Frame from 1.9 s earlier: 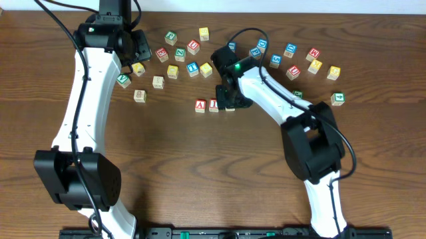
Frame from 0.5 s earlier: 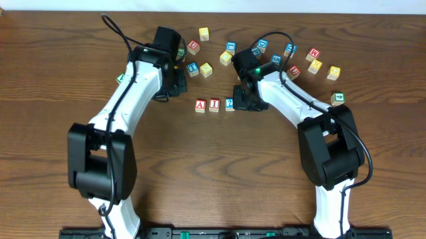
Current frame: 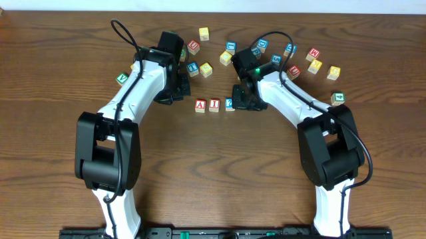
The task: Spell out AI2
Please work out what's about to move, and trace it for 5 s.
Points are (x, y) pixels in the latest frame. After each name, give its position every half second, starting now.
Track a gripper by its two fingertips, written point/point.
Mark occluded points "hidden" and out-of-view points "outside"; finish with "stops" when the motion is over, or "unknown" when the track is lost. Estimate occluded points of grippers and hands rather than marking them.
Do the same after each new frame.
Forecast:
red letter A block: (200, 106) (200, 106) (200, 106) (200, 106) (201, 106) (202, 106) (202, 106) (204, 106) (208, 106) (211, 106) (212, 106)
robot's left gripper: (178, 96)/(179, 96) (178, 100)/(179, 100) (184, 103)/(185, 102) (187, 102)/(188, 102) (187, 102)/(188, 102) (188, 104)/(189, 104) (194, 104)/(195, 104) (196, 105)/(197, 105) (201, 103)/(202, 103) (205, 102)/(207, 102) (205, 102)/(206, 102)

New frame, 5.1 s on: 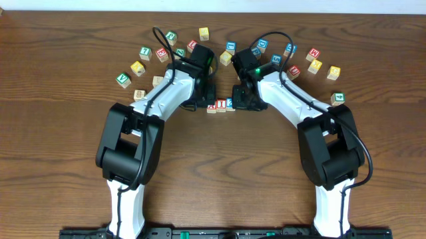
robot's left gripper: (204, 101)/(205, 101) (188, 89)/(189, 89) (167, 77)/(168, 77) (159, 78)/(160, 78) (159, 78)/(160, 78) (159, 78)/(160, 78) (159, 78)/(160, 78) (159, 78)/(160, 78) (159, 81)/(161, 81) (166, 88)/(167, 88) (166, 88)/(167, 88)
robot's right gripper: (245, 105)/(245, 105) (241, 85)/(241, 85) (222, 89)/(222, 89) (221, 95)/(221, 95) (220, 97)/(220, 97) (220, 92)/(220, 92) (229, 96)/(229, 96) (228, 95)/(228, 95) (247, 94)/(247, 94) (243, 105)/(243, 105) (237, 104)/(237, 104)

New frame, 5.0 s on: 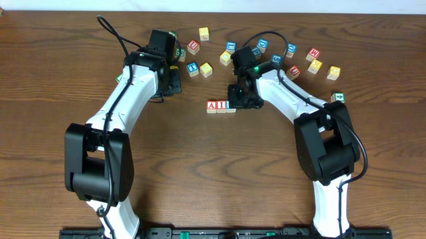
robot's left gripper: (166, 88)/(167, 88) (166, 88)/(167, 88) (157, 89)/(158, 88) (129, 75)/(133, 74) (109, 79)/(142, 72) stops
robot's right gripper: (237, 104)/(237, 104) (236, 103)/(236, 103) (246, 96)/(246, 96) (255, 84)/(256, 84) (265, 70)/(297, 73) (279, 65)/(314, 69) (280, 67)/(315, 72) (290, 59)/(329, 63) (331, 69)/(372, 77) (328, 118)/(366, 124) (322, 128)/(357, 134)

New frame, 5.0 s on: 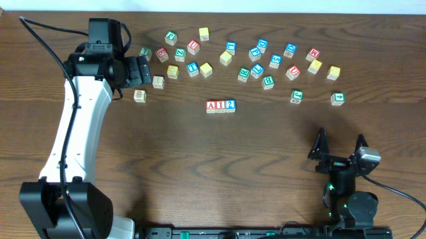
robot's left gripper: (108, 78)/(143, 73) (108, 78)/(143, 73) (108, 78)/(143, 73) (105, 76)/(140, 70) (70, 95)/(110, 83) (89, 134)/(125, 124) (94, 141)/(129, 133) stops

